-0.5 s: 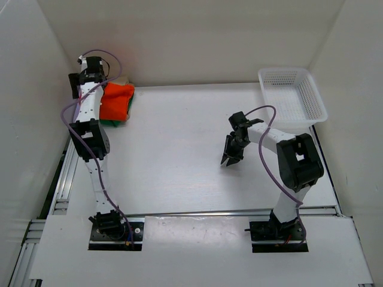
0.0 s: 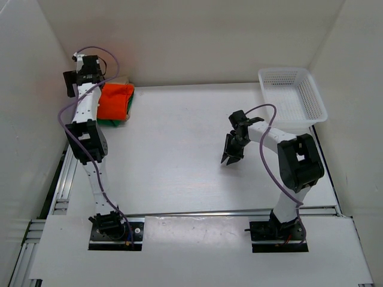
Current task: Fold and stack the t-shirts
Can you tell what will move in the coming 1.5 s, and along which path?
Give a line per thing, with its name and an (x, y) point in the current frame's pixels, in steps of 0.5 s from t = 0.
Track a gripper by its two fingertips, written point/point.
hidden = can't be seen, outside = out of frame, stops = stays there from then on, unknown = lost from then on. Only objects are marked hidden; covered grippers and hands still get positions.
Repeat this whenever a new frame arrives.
robot's left gripper: (68, 94)/(87, 90) (109, 114)/(132, 117) (97, 185)/(120, 184) (96, 190)/(119, 186)
robot's right gripper: (222, 162)/(227, 163) (228, 155)/(235, 157) (237, 165)/(247, 169) (237, 167)/(246, 171)

